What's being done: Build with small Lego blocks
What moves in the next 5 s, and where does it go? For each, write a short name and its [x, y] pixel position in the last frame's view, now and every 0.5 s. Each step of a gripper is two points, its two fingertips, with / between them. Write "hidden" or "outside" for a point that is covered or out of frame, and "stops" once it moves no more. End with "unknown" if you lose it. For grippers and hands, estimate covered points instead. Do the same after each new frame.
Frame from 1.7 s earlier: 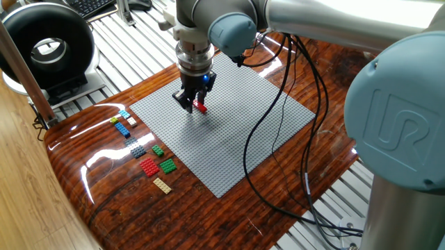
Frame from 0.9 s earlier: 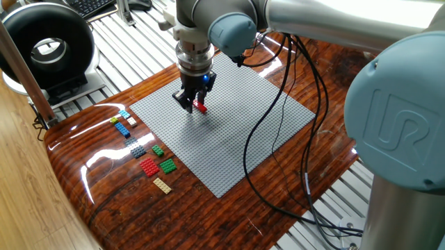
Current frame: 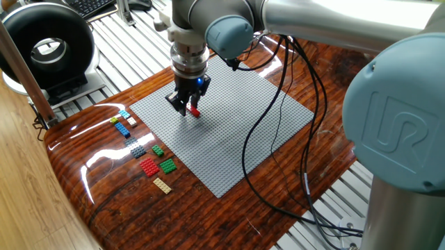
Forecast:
gripper: [183, 113]/[194, 106] [185, 110]/[196, 102] [184, 110]/[195, 102] [184, 110]/[195, 102] [186, 111]/[197, 103] [186, 111]/[197, 103] [187, 112]/[198, 103] [188, 111]/[198, 102] [191, 109]/[200, 102] [197, 105]/[198, 104] [199, 104]/[199, 104]

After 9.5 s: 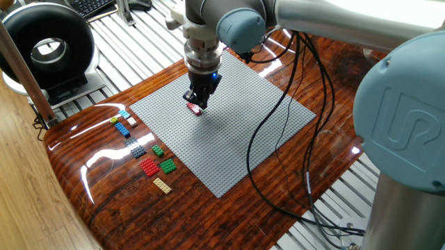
gripper: [202, 106]/[203, 106] [201, 107]/[201, 106] [201, 107]/[201, 106] [204, 104]/[204, 104] [198, 105]/[198, 105] [191, 106]/[192, 106] [190, 106]/[190, 106] [186, 109]/[186, 108] [187, 109]/[187, 108] stops

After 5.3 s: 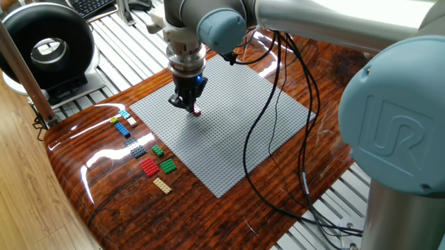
gripper: [190, 110]/[190, 109] [191, 110]/[191, 109] [191, 110]/[191, 109] [190, 109]/[191, 108] [187, 110]/[187, 110] [185, 109]/[185, 109] [185, 108]/[186, 107] [188, 104]/[189, 103] [187, 102]/[187, 101] [188, 100]/[189, 100] [190, 101]/[191, 100]

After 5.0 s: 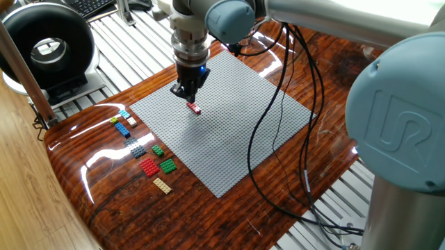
gripper: [190, 101]/[191, 101] [190, 102]/[190, 101] [190, 102]/[191, 102] [191, 104]/[191, 103] [190, 104]/[191, 104] [190, 104]/[191, 104] [193, 103]/[193, 103] [196, 102]/[196, 102] [192, 106]/[192, 105] [186, 114]/[186, 114] [178, 121]/[178, 121]

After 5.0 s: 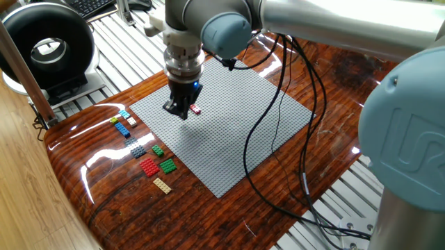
gripper: [183, 117]/[184, 117] [172, 126]/[172, 125] [174, 129]/[174, 128] [173, 129]/[173, 129] [171, 129]/[171, 128] [171, 127]/[171, 127] [168, 126]/[169, 126] [164, 126]/[164, 126] [157, 126]/[157, 126] [144, 125]/[144, 125] [129, 124]/[137, 119]

